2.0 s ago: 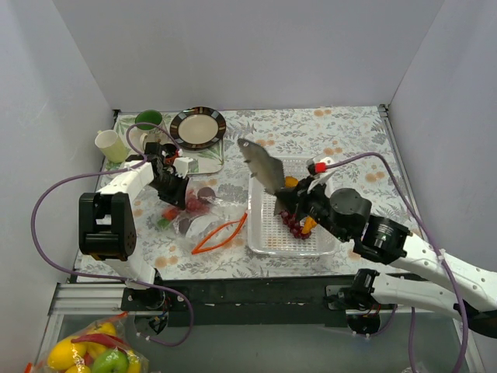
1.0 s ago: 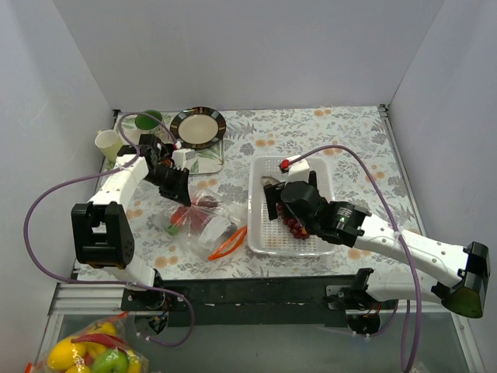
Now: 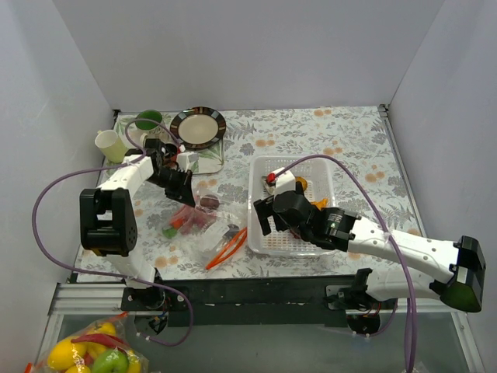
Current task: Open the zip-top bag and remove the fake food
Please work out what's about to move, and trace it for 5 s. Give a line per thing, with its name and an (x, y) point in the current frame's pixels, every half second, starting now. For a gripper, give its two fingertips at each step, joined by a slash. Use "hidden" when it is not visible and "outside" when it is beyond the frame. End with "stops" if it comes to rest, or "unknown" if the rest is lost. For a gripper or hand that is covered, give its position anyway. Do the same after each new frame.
clear zip-top bag with orange zipper: (207, 228) (208, 210) (198, 230) (189, 227) (192, 226) (193, 226) (192, 226) (192, 226) (192, 226) (194, 226) (196, 222)
white plastic basket: (291, 206) (291, 206) (286, 203) (282, 202) (302, 199) (308, 197) stops
dark purple grape bunch: (294, 223) (291, 217) (285, 215) (282, 214) (299, 213) (306, 211) stops
yellow-orange toy chicken: (312, 215) (312, 215) (308, 216) (304, 218) (320, 210) (326, 204) stops
pinkish red grape bunch: (199, 219) (196, 205) (193, 229) (182, 229) (181, 229) (181, 229) (181, 229) (180, 230) (180, 231) (180, 231) (184, 223)
round brownish purple fruit: (209, 202) (204, 190) (200, 209) (192, 204) (192, 204) (192, 204) (192, 204) (191, 206) (191, 206) (191, 206) (196, 199)
toy carrot with green leaves: (178, 221) (179, 201) (175, 228) (166, 228) (165, 227) (165, 227) (165, 227) (165, 229) (165, 229) (165, 228) (169, 219)
robot's left gripper: (195, 205)/(195, 205) (193, 180)/(193, 180) (186, 210)/(187, 211) (178, 213)/(179, 214) (178, 213)/(178, 214) (178, 214)/(179, 214) (179, 216)/(180, 216) (179, 218)/(180, 219) (179, 219)/(179, 220) (178, 218)/(179, 219) (182, 199)/(182, 199)
robot's right gripper: (259, 217)/(284, 205) (242, 249)/(258, 229) (229, 249)/(243, 231) (213, 242)/(224, 227) (241, 248)/(249, 238) (224, 249)/(232, 238) (215, 243)/(230, 225) (208, 240)/(224, 224) (199, 239)/(214, 219) (201, 237)/(209, 226) (219, 221)/(230, 210)

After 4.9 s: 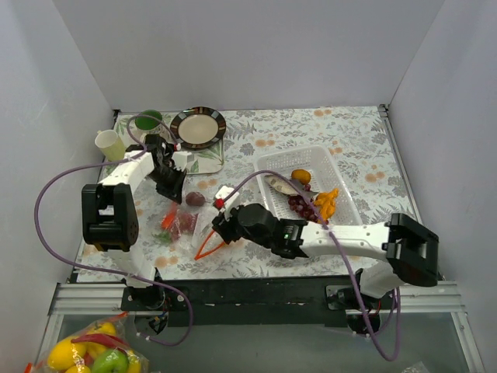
clear zip-top bag with orange zipper: (195, 222) (202, 223) (201, 224) (200, 224) (200, 223) (201, 222) (202, 223) (202, 222) (203, 221) (207, 224) (211, 226)
pinkish red grape bunch: (183, 223) (188, 222) (187, 222) (187, 222) (185, 224) (186, 224) (190, 223) (190, 223) (215, 233) (250, 204) (286, 180)
round brownish purple fruit: (195, 199) (200, 202) (201, 200) (199, 198) (199, 198) (200, 199) (203, 199) (203, 199) (205, 195) (205, 197) (213, 206)
toy carrot with green leaves: (169, 220) (172, 216) (173, 217) (172, 218) (171, 219) (173, 220) (174, 218) (174, 218) (177, 217) (177, 220) (184, 218)
robot's left gripper: (181, 202)/(181, 203) (188, 199)/(189, 199) (188, 204)/(189, 204) (187, 207)/(188, 207) (187, 208)/(188, 208) (191, 211)/(191, 211) (193, 211)/(193, 211) (193, 211)/(193, 211) (193, 206)/(193, 206) (191, 207)/(192, 207) (202, 195)/(202, 196)
robot's right gripper: (214, 225)/(223, 214) (278, 199)/(302, 192) (255, 214)/(265, 207) (225, 239)/(228, 236) (209, 234)/(219, 222) (212, 236)/(222, 223) (210, 235)/(218, 224) (207, 226)/(207, 226) (222, 236)/(222, 236) (256, 211)/(256, 211) (299, 178)/(301, 178)

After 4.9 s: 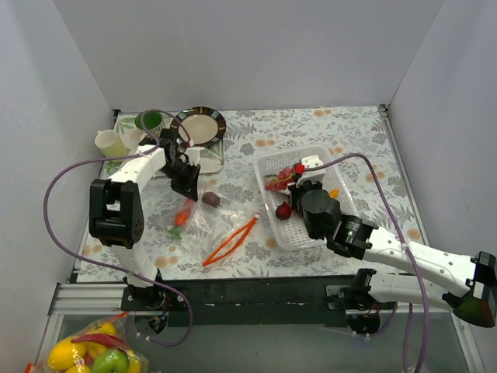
pinkish red grape bunch: (281, 180) (303, 180) (316, 180) stops
round brownish purple fruit: (210, 200) (221, 229) (227, 244) (223, 243) (217, 244) hidden hidden hidden hidden (306, 234) (302, 234)
toy carrot with green leaves: (182, 217) (193, 220) (200, 223) (198, 224) (194, 225) (193, 227) (193, 228) (196, 215) (198, 215) (201, 220) (203, 225)
robot's left gripper: (197, 200)/(198, 200) (205, 194)/(205, 194) (200, 201)/(201, 201) (198, 202)/(199, 203) (196, 205)/(197, 205) (195, 209)/(196, 209) (195, 211)/(195, 211) (197, 196)/(198, 196) stops
robot's right gripper: (294, 177)/(294, 177) (292, 186)/(317, 181) (266, 215)/(266, 215) (238, 248)/(240, 245) (218, 256)/(227, 242) (212, 257)/(226, 235) (209, 251)/(222, 235) (213, 239)/(223, 225) (267, 210)/(281, 202) (284, 202)/(311, 195) (243, 230)/(264, 211)

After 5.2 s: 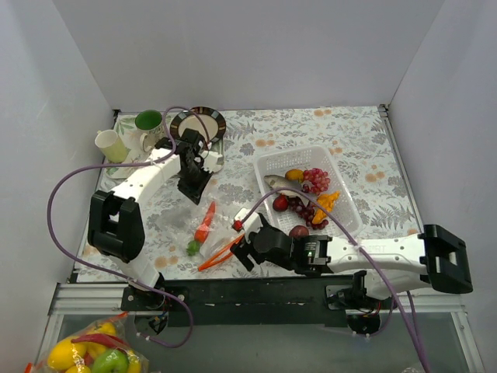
clear zip-top bag with orange zipper: (203, 232) (197, 241) (194, 242) (202, 236) (209, 231) (209, 232) (210, 232) (211, 231) (211, 223) (218, 208) (219, 208)
toy carrot with green leaves: (203, 227) (191, 237) (189, 239) (194, 235) (197, 232) (197, 227) (197, 227) (197, 226) (202, 221) (214, 209) (229, 218)
robot's left gripper: (198, 202)/(198, 203) (190, 220)/(191, 220) (190, 222)/(190, 222) (199, 213)/(201, 214) (184, 205)/(189, 207) (176, 217)/(183, 219) (164, 218)/(186, 225) (178, 229)/(181, 230) (191, 199)/(192, 199) (205, 201)/(206, 202) (211, 193)/(212, 193)
robot's right gripper: (236, 252)/(251, 233) (231, 254)/(235, 248) (218, 259)/(218, 259) (208, 253)/(213, 245) (211, 243)/(218, 236) (222, 248)/(229, 242) (226, 251)/(233, 243) (227, 250)/(233, 244) (226, 250)/(233, 242) (230, 243)/(240, 234) (232, 239)/(243, 230)

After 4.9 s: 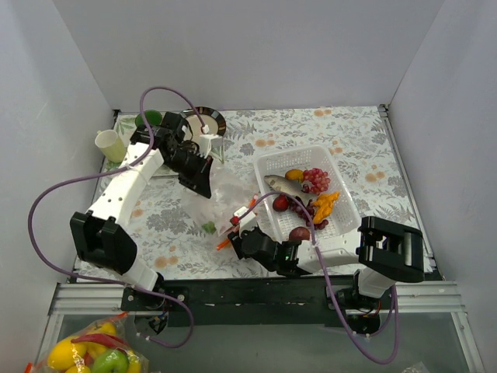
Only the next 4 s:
clear zip-top bag with orange zipper: (219, 204) (221, 235) (211, 235) (206, 232) (206, 232) (216, 232) (223, 222) (220, 214) (217, 207)
toy carrot with green leaves: (227, 214) (242, 243) (236, 246) (235, 247) (236, 248) (250, 241) (272, 227) (288, 220) (302, 214)
robot's left gripper: (211, 196)/(211, 196) (199, 226)/(200, 226) (182, 230)/(183, 230) (184, 225)/(184, 226) (184, 224)/(185, 224) (194, 227)/(195, 227) (185, 219)/(186, 219) (185, 200)/(205, 205) (190, 170)/(210, 178)
robot's right gripper: (232, 240)/(243, 231) (236, 238)/(247, 229) (236, 239)/(253, 219) (227, 255)/(236, 233) (234, 248)/(235, 245) (249, 241)/(251, 237) (292, 207)/(297, 204) (297, 195)/(324, 185) (303, 188)/(332, 182)

